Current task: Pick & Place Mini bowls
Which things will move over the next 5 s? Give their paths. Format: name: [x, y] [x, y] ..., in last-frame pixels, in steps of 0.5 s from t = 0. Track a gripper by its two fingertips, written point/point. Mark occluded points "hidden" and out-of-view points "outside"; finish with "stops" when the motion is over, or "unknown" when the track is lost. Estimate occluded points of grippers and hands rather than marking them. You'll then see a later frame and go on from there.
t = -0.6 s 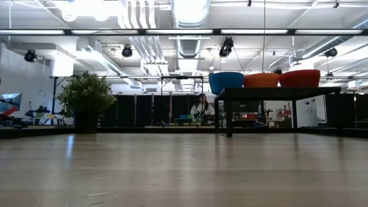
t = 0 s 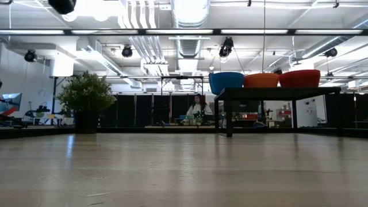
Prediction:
robot's left gripper: outside outside outside outside [79, 6]/[79, 6] [84, 26]/[84, 26] [83, 31]/[83, 31] [79, 38]/[79, 38] [81, 41]/[81, 41] stops
robot's right gripper: outside outside outside [302, 2]/[302, 2] [298, 16]/[298, 16] [297, 31]/[297, 31] [296, 32]/[296, 32] [298, 45]/[298, 45] [288, 52]/[287, 52] stops

